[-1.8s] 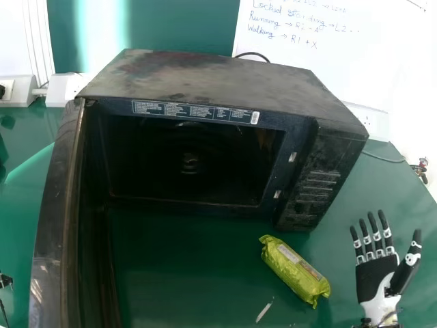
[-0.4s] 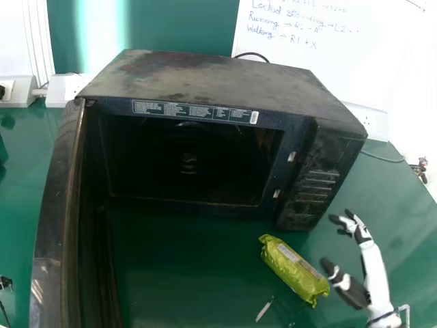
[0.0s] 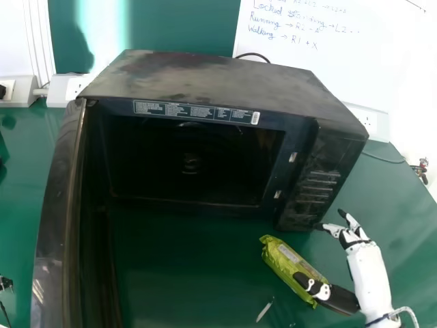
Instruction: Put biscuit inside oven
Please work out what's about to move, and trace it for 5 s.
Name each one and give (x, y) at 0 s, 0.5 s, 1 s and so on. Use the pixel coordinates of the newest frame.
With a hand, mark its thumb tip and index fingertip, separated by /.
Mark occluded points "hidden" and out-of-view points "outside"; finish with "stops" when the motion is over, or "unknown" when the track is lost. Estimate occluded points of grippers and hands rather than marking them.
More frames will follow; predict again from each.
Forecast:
right robot hand: (295, 275)/(315, 226) (288, 275)/(311, 230) (289, 276)/(312, 237) (290, 275)/(311, 236) (292, 270)/(312, 232) (292, 270)/(311, 233) (286, 275)/(307, 236) (280, 280)/(304, 239) (274, 286)/(300, 243) (275, 284)/(300, 244) (276, 282)/(299, 245)

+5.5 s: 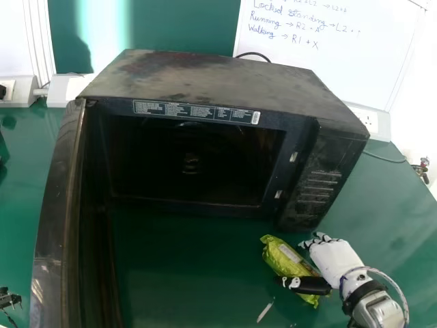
green biscuit packet: (294, 271) (295, 269) (296, 269) (295, 269) (293, 269) (294, 269) (294, 263) (293, 257) (294, 256) stops
right robot hand: (277, 279)/(298, 246) (279, 282)/(301, 249) (279, 285)/(301, 250) (275, 284)/(298, 249) (269, 281)/(294, 249) (271, 281)/(296, 250) (277, 276)/(300, 247) (277, 267)/(299, 244) (277, 262)/(300, 243) (277, 258)/(300, 242) (278, 252)/(302, 240)

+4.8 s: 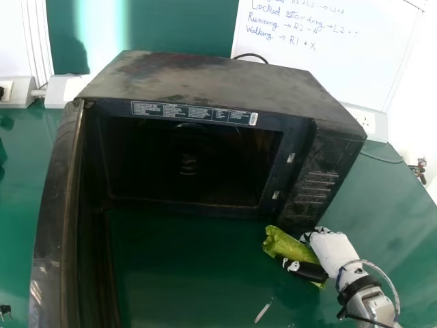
green biscuit packet: (295, 255) (297, 253) (298, 253) (299, 253) (294, 251) (283, 246) (269, 238) (249, 232) (231, 218) (220, 207) (220, 200)
right robot hand: (277, 257)/(300, 241) (281, 245)/(303, 238) (284, 241)/(304, 238) (286, 237)/(305, 238) (284, 233)/(302, 238) (275, 227)/(293, 234) (264, 219)/(281, 228) (245, 212)/(262, 221) (227, 196)/(243, 207) (216, 185)/(233, 198) (217, 177)/(232, 192)

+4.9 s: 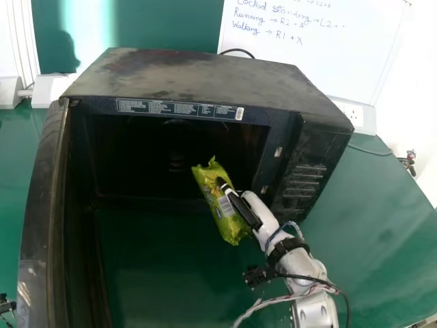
green biscuit packet: (221, 201) (214, 195) (209, 186) (209, 177) (210, 170) (213, 161) (217, 159) (216, 156) (213, 154) stops
right robot hand: (218, 178)/(234, 193) (210, 174)/(225, 189) (204, 165)/(220, 179) (205, 155)/(220, 170) (206, 147)/(221, 163) (209, 139)/(225, 155) (213, 135)/(228, 153) (212, 131)/(228, 150) (209, 130)/(224, 148) stops

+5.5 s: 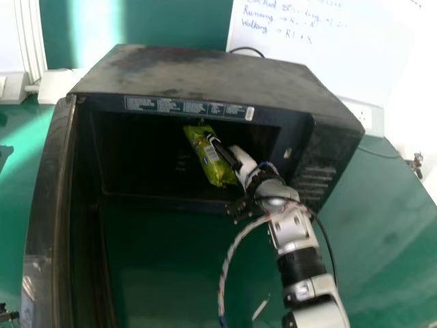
green biscuit packet: (211, 154) (209, 154) (206, 157) (205, 155) (198, 157) (195, 159) stops
right robot hand: (206, 133)/(221, 148) (202, 134)/(218, 147) (194, 139)/(213, 146) (193, 138)/(213, 144) (191, 139)/(212, 143) (189, 140)/(210, 144) (187, 140)/(207, 142) (187, 150)/(206, 145) (192, 154)/(209, 146) (198, 166)/(214, 154) (208, 179)/(226, 168)

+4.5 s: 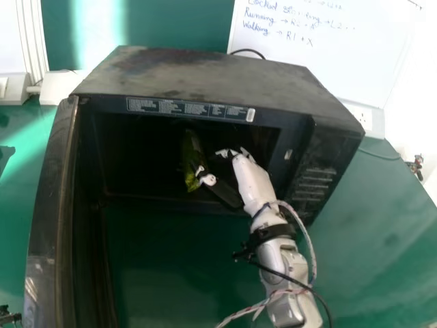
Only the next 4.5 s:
right robot hand: (198, 166)/(214, 154) (208, 179)/(226, 168) (224, 198)/(240, 184) (245, 215)/(264, 195) (264, 221)/(280, 201) (288, 225)/(301, 205) (329, 223)/(332, 205) (396, 216)/(372, 203) (417, 220)/(386, 207) (428, 227)/(395, 213)

